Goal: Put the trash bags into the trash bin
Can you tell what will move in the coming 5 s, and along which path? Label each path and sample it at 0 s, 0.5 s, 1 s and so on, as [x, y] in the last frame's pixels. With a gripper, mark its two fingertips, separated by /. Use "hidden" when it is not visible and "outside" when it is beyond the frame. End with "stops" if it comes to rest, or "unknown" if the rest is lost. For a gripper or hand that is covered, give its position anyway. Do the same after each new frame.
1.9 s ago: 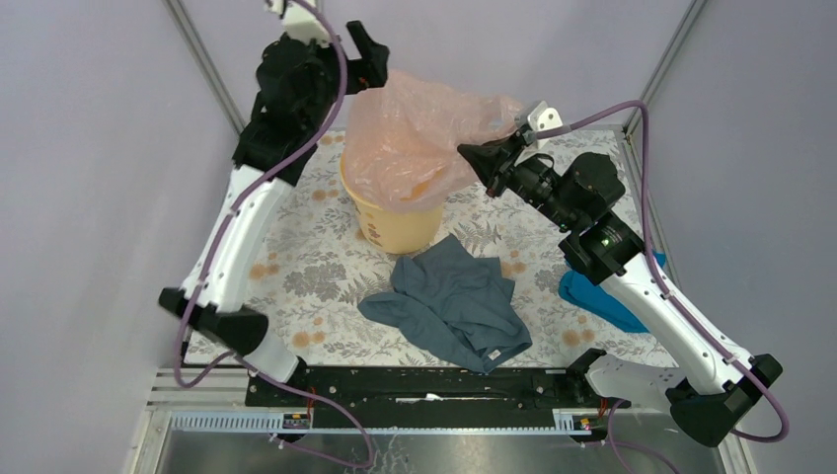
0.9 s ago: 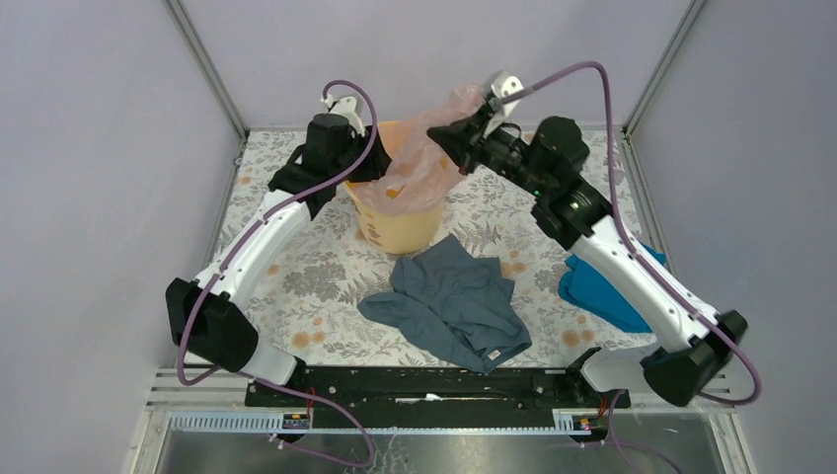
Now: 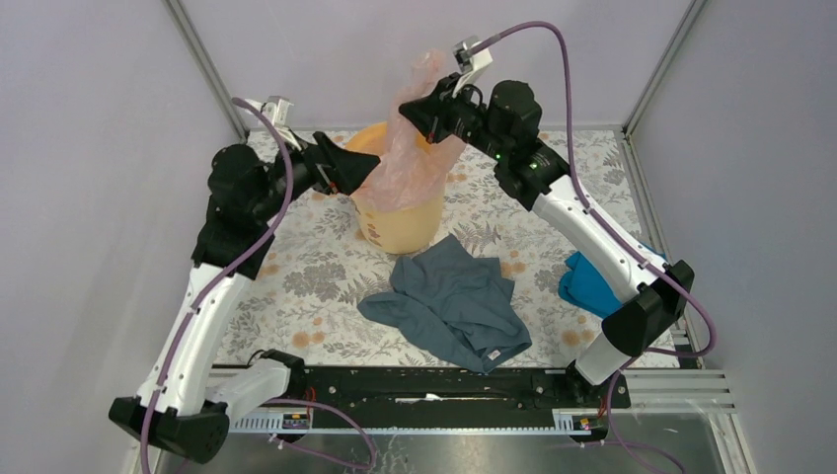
pink plastic trash bag: [408, 149] [397, 154] [392, 153] [396, 158] [398, 161] [399, 161] [403, 166] [402, 161] [402, 158] [406, 159] [405, 170]
robot's left gripper: [351, 151]/[379, 155] [351, 172]/[376, 167] [341, 180]/[371, 174] [299, 118]/[333, 107] [371, 87]/[390, 74] [426, 99]/[431, 98] [392, 154]/[396, 153] [369, 156]/[382, 152] [339, 154]/[360, 158] [398, 190]/[409, 192] [389, 183]/[403, 181]
robot's right gripper: [400, 107]/[400, 107] [373, 104]/[373, 104] [359, 122]/[359, 122] [378, 148]/[378, 148] [381, 157]/[381, 157] [381, 158]/[381, 158] [381, 152]/[381, 152] [386, 117]/[386, 117] [391, 105]/[391, 105] [386, 108]/[386, 108] [376, 137]/[376, 137]

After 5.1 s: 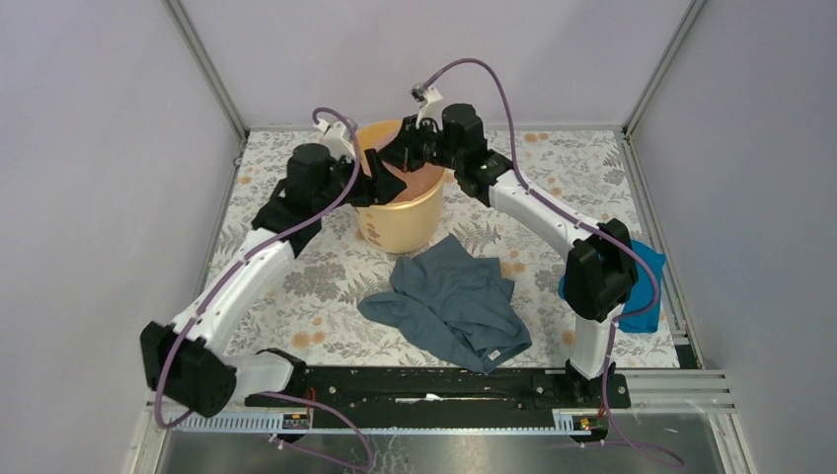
pink plastic trash bag: [404, 174] [396, 170] [395, 172] [391, 180] [389, 176] [388, 178] [386, 179] [386, 176] [383, 177] [375, 180] [374, 169]
robot's left gripper: [383, 184]/[406, 183] [312, 177]/[340, 166] [324, 176]/[343, 166] [332, 186]/[336, 184] [318, 198]/[343, 177] [343, 157]/[370, 152] [361, 152]/[380, 145] [365, 136]/[370, 134] [363, 141]/[381, 134] [365, 139]/[369, 138] [317, 149]/[317, 149]
robot's right gripper: [377, 154]/[377, 154] [369, 162]/[369, 162] [366, 175]/[366, 175] [365, 171]/[365, 171] [363, 169]/[363, 169] [364, 182]/[364, 182] [363, 188]/[363, 188] [365, 193]/[366, 192] [362, 192]/[362, 192] [383, 189]/[383, 189] [443, 191]/[464, 188]

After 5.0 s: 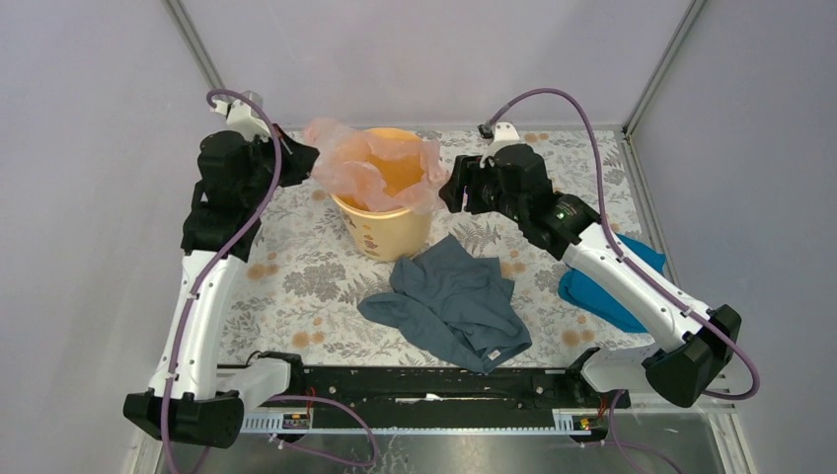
pink plastic trash bag: [374, 169] [374, 173] [368, 175] [368, 174] [369, 174] [370, 175] [367, 176] [367, 177] [369, 182] stops
robot's left gripper: [317, 150]/[317, 150] [324, 160]/[324, 160] [293, 167]/[293, 167] [277, 192]/[308, 171] [327, 200]/[345, 168] [314, 186]/[334, 152] [304, 170]/[306, 168] [311, 186]/[311, 186] [308, 204]/[308, 204] [314, 220]/[314, 220] [309, 228]/[327, 216]
robot's right gripper: [441, 191]/[465, 188] [418, 191]/[445, 196] [440, 209]/[440, 209] [437, 202]/[437, 202] [434, 205]/[434, 205] [437, 207]/[437, 207] [440, 208]/[440, 208] [445, 211]/[445, 211] [459, 208]/[459, 208] [460, 209]/[461, 209] [449, 220]/[471, 214]

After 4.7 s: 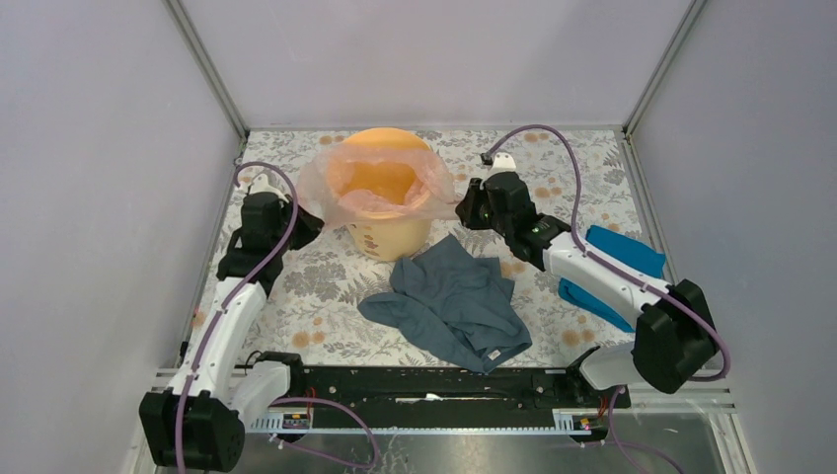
pink plastic trash bag: [374, 186] [371, 187] [369, 189] [369, 189] [371, 187] [375, 176] [380, 174] [380, 170] [386, 171] stops
robot's left gripper: [319, 222]/[321, 221] [295, 227]/[321, 212] [258, 181]/[293, 161] [275, 191]/[299, 170] [289, 177]/[296, 168] [300, 158]/[300, 158] [319, 151]/[319, 151] [329, 172]/[329, 172] [328, 182]/[328, 182] [308, 203]/[318, 185] [315, 238]/[327, 215]
robot's right gripper: [458, 208]/[462, 208] [452, 222]/[482, 212] [419, 186]/[452, 165] [418, 174]/[446, 155] [425, 151]/[431, 147] [435, 129]/[435, 129] [436, 130]/[438, 130] [431, 131]/[431, 131] [438, 163]/[438, 163] [449, 148]/[470, 153] [448, 174]/[464, 183]

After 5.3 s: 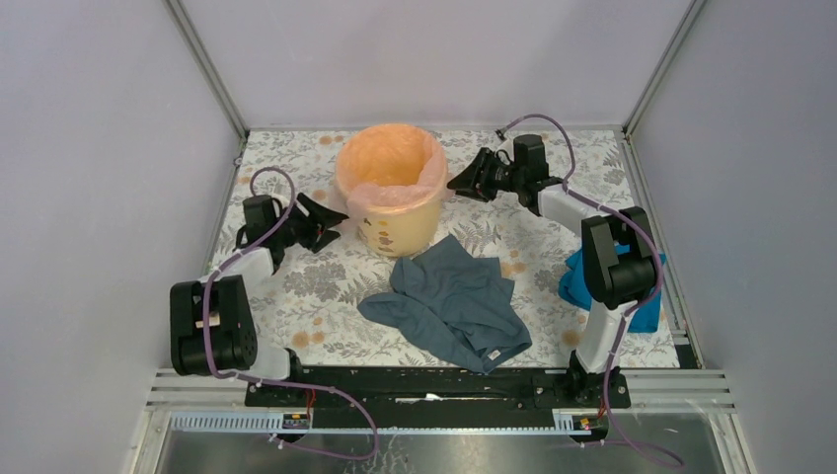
robot's left gripper: [339, 232]/[346, 216] [346, 234]/[346, 234] [343, 242]/[343, 242] [338, 246]/[340, 242] [338, 247]/[340, 242] [338, 247]/[341, 242] [337, 245]/[340, 239] [336, 244]/[340, 238] [336, 245]/[341, 238] [327, 249]/[339, 233] [283, 180]/[308, 161]
robot's right gripper: [447, 186]/[453, 191] [444, 209]/[444, 209] [445, 220]/[445, 220] [475, 178]/[504, 183] [378, 150]/[413, 130] [390, 211]/[416, 189] [392, 229]/[415, 207] [393, 239]/[414, 216] [387, 232]/[409, 210] [372, 188]/[399, 166] [409, 146]/[447, 128]

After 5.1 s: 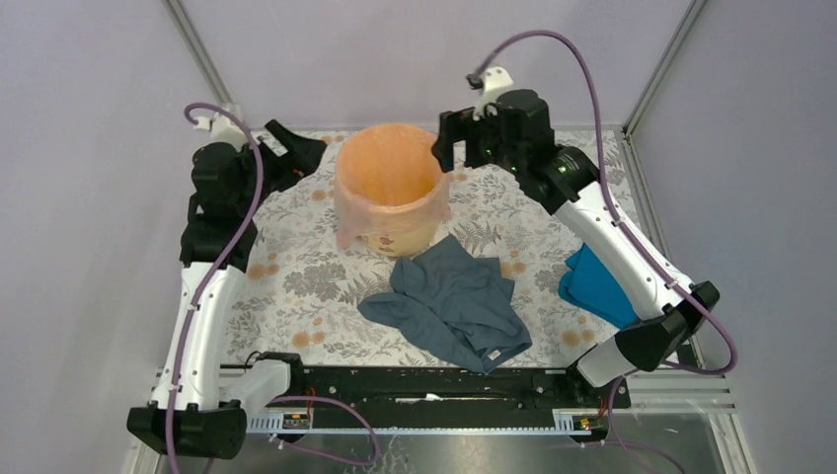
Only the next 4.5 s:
pink plastic trash bag: [391, 182] [391, 182] [379, 170] [362, 156] [328, 142] [288, 132] stops
yellow trash bin: [392, 190] [392, 190] [380, 179] [362, 165] [328, 150] [289, 139] stops
robot's left gripper: [297, 158]/[324, 142] [332, 167]/[365, 162] [305, 174]/[342, 173] [297, 186]/[334, 187] [252, 188]/[297, 184] [254, 183]/[299, 179] [255, 182]/[300, 177] [267, 182]/[308, 176] [247, 164]/[288, 160] [240, 153]/[281, 148]
robot's right gripper: [434, 149]/[471, 137] [455, 219]/[484, 214] [418, 227]/[443, 214] [388, 207]/[412, 190] [356, 201]/[378, 179] [316, 195]/[335, 173] [301, 206]/[323, 186] [358, 183]/[388, 163] [459, 176]/[501, 159] [567, 161]/[616, 149]

